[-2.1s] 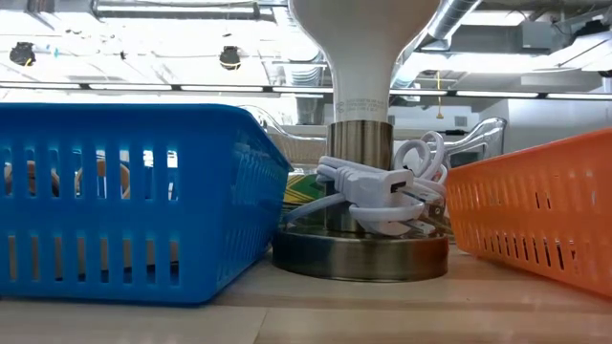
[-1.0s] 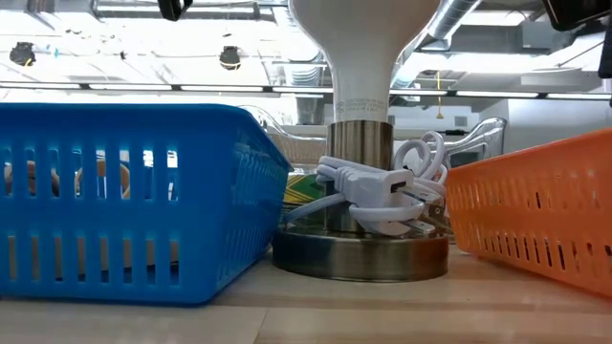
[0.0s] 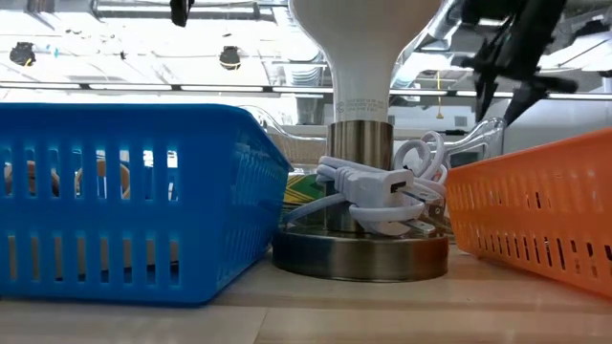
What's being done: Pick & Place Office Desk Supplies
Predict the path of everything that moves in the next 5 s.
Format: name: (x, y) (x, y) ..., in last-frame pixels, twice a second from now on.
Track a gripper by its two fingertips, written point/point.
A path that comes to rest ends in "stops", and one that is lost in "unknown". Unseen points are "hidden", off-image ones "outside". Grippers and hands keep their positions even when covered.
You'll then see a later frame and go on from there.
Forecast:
black coiled cable: hidden hidden hidden hidden hidden (481, 105) (513, 92) (553, 76) (577, 66) hidden hidden
robot's right gripper: (478, 121)/(501, 126) (467, 176)/(490, 177) (472, 217)/(495, 216) (480, 223)/(491, 221) (476, 218)/(477, 218) (481, 137)/(481, 137) (501, 51)/(501, 51) outside (599, 124)/(600, 124) (547, 125)/(598, 141) outside

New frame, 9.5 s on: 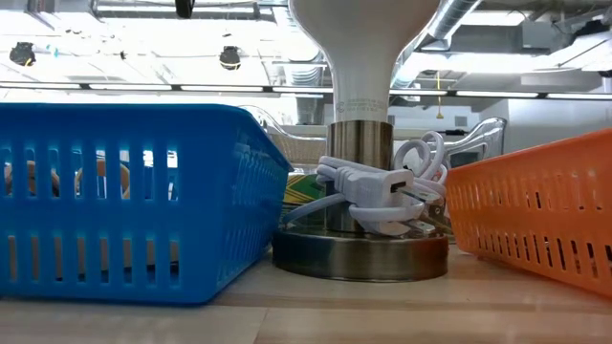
robot's left gripper: outside outside outside outside outside outside outside (159, 31)/(156, 22) (159, 95)/(156, 88) (152, 94)/(147, 86) (155, 99)/(151, 91)
robot's right gripper: outside outside outside outside (591, 86)/(592, 88) (544, 111)/(582, 145) (582, 91)/outside outside outside outside outside/(545, 33)

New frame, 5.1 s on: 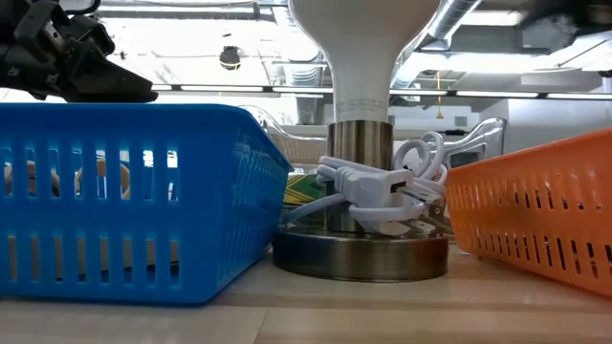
robot's left gripper: (156, 98)/(152, 90) (157, 109)/(153, 102) (157, 118)/(153, 111) (157, 119)/(153, 112) (157, 119)/(153, 112) (157, 119)/(153, 112) (157, 119)/(153, 112) (168, 75)/(165, 63) outside outside outside
robot's right gripper: outside/(520, 30) outside (511, 11)/(487, 36) (499, 49)/(482, 65) (503, 77)/(486, 89) (523, 0)/(500, 24) outside (501, 55)/(516, 72) (467, 92)/(491, 103) (437, 60)/(463, 82) (563, 18)/(609, 45)

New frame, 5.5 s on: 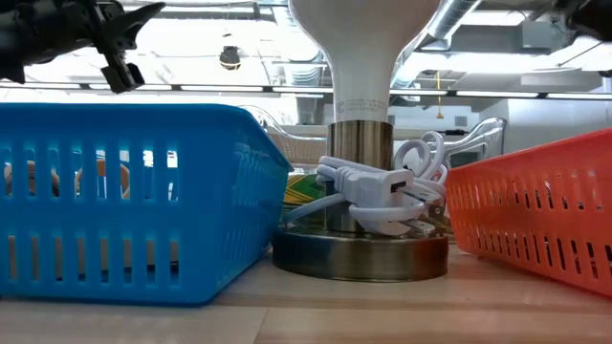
orange plastic basket: (559, 210) (559, 210) (559, 210) (585, 143) (507, 19) (399, 74) (361, 93) (355, 113) (355, 118) (355, 123) (356, 128)
robot's left gripper: (164, 5)/outside outside outside outside outside outside outside outside stops
robot's right gripper: outside outside outside outside (531, 33)/(532, 34) (413, 88)/(413, 88) (375, 108)/(375, 108) (366, 125)/(366, 125) (375, 129)/(375, 129) (373, 136)/(373, 136) (372, 136)/(372, 136)

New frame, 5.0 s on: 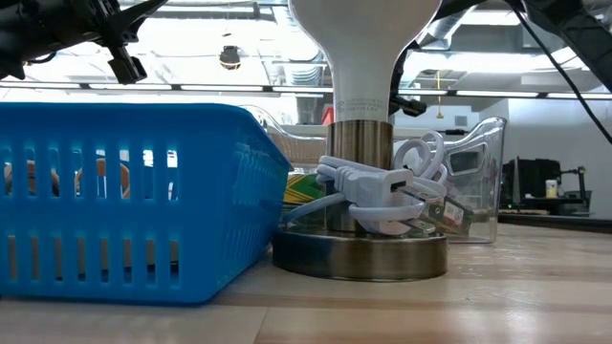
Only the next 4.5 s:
orange plastic basket: (356, 128) (357, 132) (358, 137) (358, 137) (361, 140) stops
robot's right gripper: (372, 136)/(372, 136) (370, 136)/(371, 136) (369, 136)/(374, 137) (372, 137)/(380, 139) (374, 127)/(382, 129) (381, 128)/(388, 130) (380, 127)/(388, 129) (383, 127)/(391, 129) (380, 124)/(388, 126) (380, 38)/(386, 43)

